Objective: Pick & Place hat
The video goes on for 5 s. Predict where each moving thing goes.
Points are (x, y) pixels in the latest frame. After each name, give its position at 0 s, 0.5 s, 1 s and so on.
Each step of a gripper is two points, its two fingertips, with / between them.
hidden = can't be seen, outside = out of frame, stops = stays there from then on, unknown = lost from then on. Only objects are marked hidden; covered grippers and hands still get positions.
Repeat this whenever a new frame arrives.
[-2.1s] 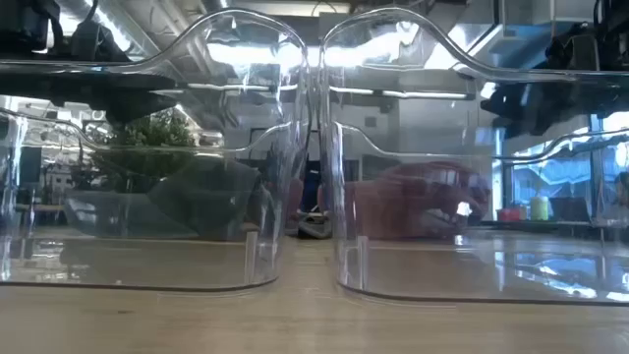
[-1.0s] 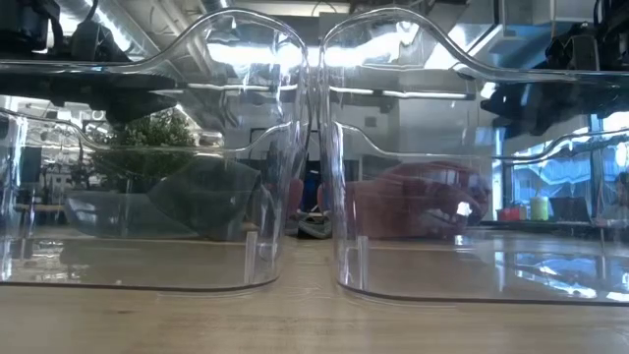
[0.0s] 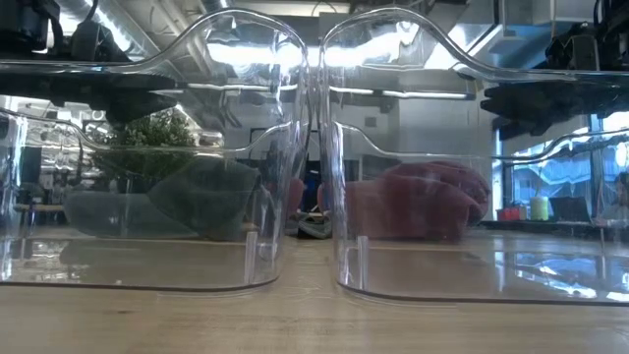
maroon baseball cap: (405, 202) (405, 202) (405, 202) (405, 202) (405, 202) (405, 202) (403, 202) (389, 201) stops
left gripper: (177, 101)/(177, 83) (177, 101)/(177, 83) (177, 101)/(177, 83) (179, 96)/(175, 74) (185, 87)/(176, 66) stops
right gripper: (484, 92)/(480, 104) (482, 88)/(479, 103) (478, 79)/(479, 98) (457, 64)/(459, 81) (459, 105)/(464, 123) (460, 151)/(475, 168) (470, 187)/(488, 201) (452, 193)/(466, 201) (452, 191)/(462, 197) (446, 185)/(455, 191) (435, 176)/(444, 182)

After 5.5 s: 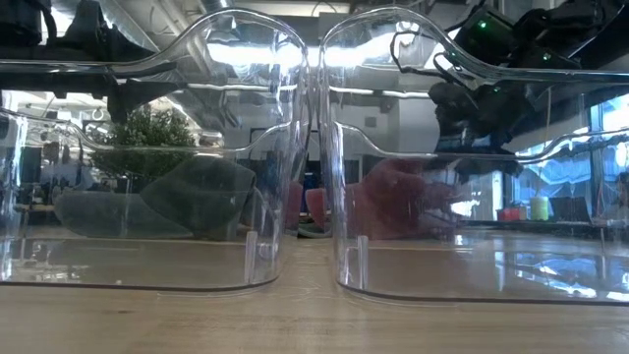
maroon baseball cap: (382, 199) (425, 144) (468, 89) (511, 34) (580, 110) (579, 117) (582, 139) stops
dark green baseball cap: (165, 202) (165, 202) (165, 202) (165, 202) (165, 202) (165, 202) (165, 202) (161, 204) (155, 208) (149, 213) (147, 213)
left gripper: (187, 86)/(177, 64) (187, 86)/(177, 64) (187, 86)/(177, 64) (187, 86)/(177, 64) (187, 86)/(177, 64) (187, 86)/(177, 64) (187, 85)/(176, 63) (180, 113)/(176, 95) (170, 160)/(175, 148) (159, 207)/(175, 202) (161, 216)/(173, 213)
right gripper: (425, 167)/(432, 172) outside outside outside outside outside outside outside outside (475, 16)/(491, 4) (475, 16)/(491, 4)

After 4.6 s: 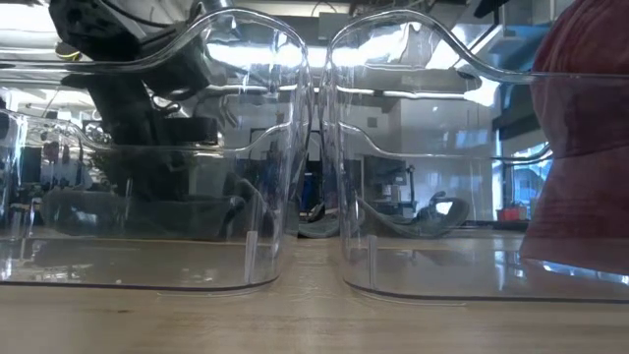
dark green baseball cap: (147, 213) (147, 213) (177, 133) hidden hidden hidden (175, 101) (197, 120) (189, 130) stops
left gripper: (157, 216)/(175, 212) (162, 216)/(173, 213) (185, 113)/(195, 110) outside outside outside (209, 64)/(221, 58) (214, 64)/(228, 57) (192, 34)/(246, 25) outside (201, 25)/(246, 15)
right gripper: (475, 16)/(491, 4) (475, 16)/(491, 4) (475, 16)/(491, 4) (474, 16)/(490, 5) (470, 17)/(483, 21) (465, 19)/(475, 37) (464, 19)/(471, 46) (467, 19)/(473, 45) (447, 13)/(457, 39) (410, 40)/(433, 64) (377, 84)/(393, 100)

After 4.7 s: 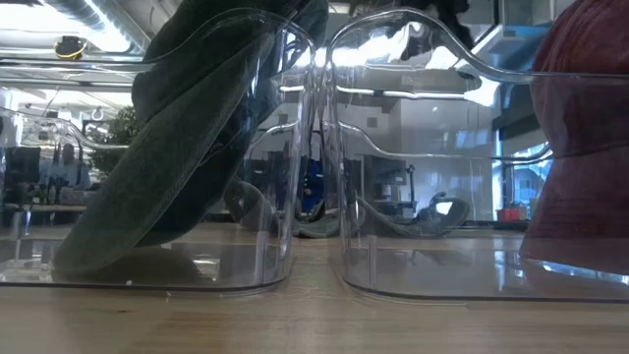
gray-green baseball cap: (415, 218) (415, 218) (415, 218) (418, 205) (422, 191) hidden hidden hidden (383, 4) (381, 6) (378, 11)
left gripper: outside (201, 25)/(246, 15) (206, 44)/(246, 34) (206, 44)/(246, 34) (206, 44)/(246, 34) outside outside outside outside outside outside
right gripper: (386, 36)/(402, 59) (371, 115)/(386, 128) (379, 205)/(397, 205) (389, 196)/(402, 196) (399, 188)/(408, 188) outside outside outside outside outside outside

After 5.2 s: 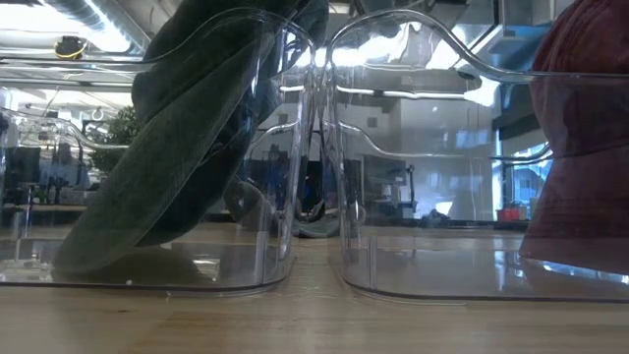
gray-green baseball cap: (377, 14) (374, 18) (352, 22) (337, 25) (316, 26) (272, 17) (176, 34) (97, 58) (94, 74) (93, 82) (105, 89)
left gripper: outside outside outside outside outside outside outside outside (113, 39)/(128, 34) (120, 45)/(135, 40) (120, 45)/(152, 38)

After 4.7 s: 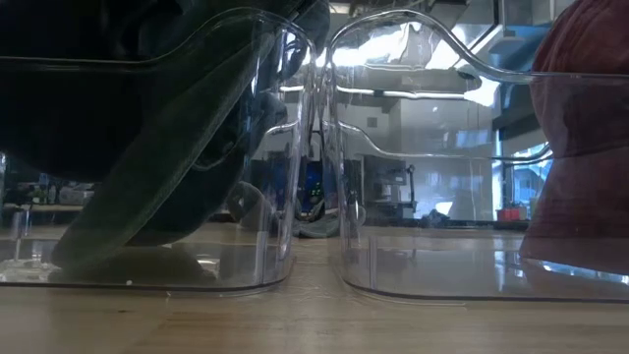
gray-green baseball cap: (93, 84) (113, 93) (138, 113) (141, 115) stops
charcoal gray baseball cap: (293, 214) (293, 214) (293, 214) (293, 214) (293, 214) (293, 214) (293, 214) (293, 214) (293, 214) (296, 205) (308, 153)
left gripper: (123, 47)/(138, 42) (118, 44)/(162, 34) outside outside outside outside outside outside outside outside outside
right gripper: outside outside outside outside outside (351, 18)/(378, 24) (354, 94)/(375, 106) (345, 164)/(361, 177) (327, 196)/(340, 204) (321, 194)/(331, 200) (333, 139)/(341, 145)

